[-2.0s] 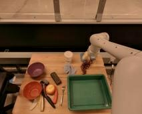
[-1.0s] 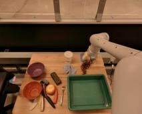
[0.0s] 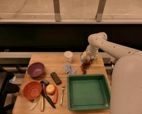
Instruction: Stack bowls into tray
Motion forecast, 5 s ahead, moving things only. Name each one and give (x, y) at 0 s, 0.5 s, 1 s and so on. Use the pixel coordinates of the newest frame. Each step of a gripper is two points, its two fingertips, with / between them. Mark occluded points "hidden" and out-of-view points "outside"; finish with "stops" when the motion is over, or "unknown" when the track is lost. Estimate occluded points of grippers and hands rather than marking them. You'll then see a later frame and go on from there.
robot's right gripper: (83, 58)/(95, 58) (75, 58)/(86, 56) (60, 62)/(70, 56) (52, 65)/(62, 58) (51, 67)/(61, 59) (40, 72)/(49, 63) (35, 78)/(44, 67) (35, 79)/(44, 69) (33, 86)/(43, 75) (32, 88)/(41, 77) (32, 90)/(40, 81)

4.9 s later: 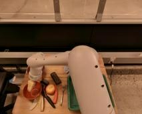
red bowl: (33, 90) (31, 92) (30, 89) (33, 80) (35, 71) (36, 65) (36, 65) (36, 67) stops
robot's right gripper: (32, 90)/(40, 80) (35, 88)/(38, 85) (37, 84)/(38, 83) (44, 75)/(44, 74) (46, 65)/(47, 65) (42, 60)/(42, 59) (39, 64)/(45, 60) (38, 65)/(45, 59) (39, 65)/(46, 59) (40, 64)/(48, 58) (41, 65)/(49, 59)

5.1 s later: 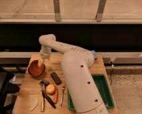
red bowl: (36, 68) (36, 68) (37, 71) (37, 71) (41, 67) (55, 67) (68, 66) (70, 66) (73, 67) (80, 71) (83, 73)
purple bowl: (37, 69) (37, 69) (37, 72) (37, 72) (41, 69) (54, 68) (67, 67) (69, 67) (73, 68) (80, 72) (83, 74)
robot's right gripper: (41, 66)/(49, 60) (40, 69)/(46, 64) (41, 67)/(43, 66) (42, 67)/(43, 67) (47, 64)/(48, 63) (60, 65)/(61, 64) (74, 63)/(74, 63) (78, 65)/(79, 64) (79, 65)/(80, 65) (88, 70)/(89, 70) (91, 75)/(92, 75)

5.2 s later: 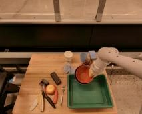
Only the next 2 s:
red bowl: (84, 74) (85, 75) (84, 78) (83, 81) (81, 84)
purple bowl: (84, 75) (85, 76) (83, 79) (82, 82) (81, 85)
robot's right gripper: (92, 76)/(93, 76) (94, 76)/(94, 76) (93, 81)/(94, 81) (88, 85)/(94, 86) (83, 84)/(97, 84)

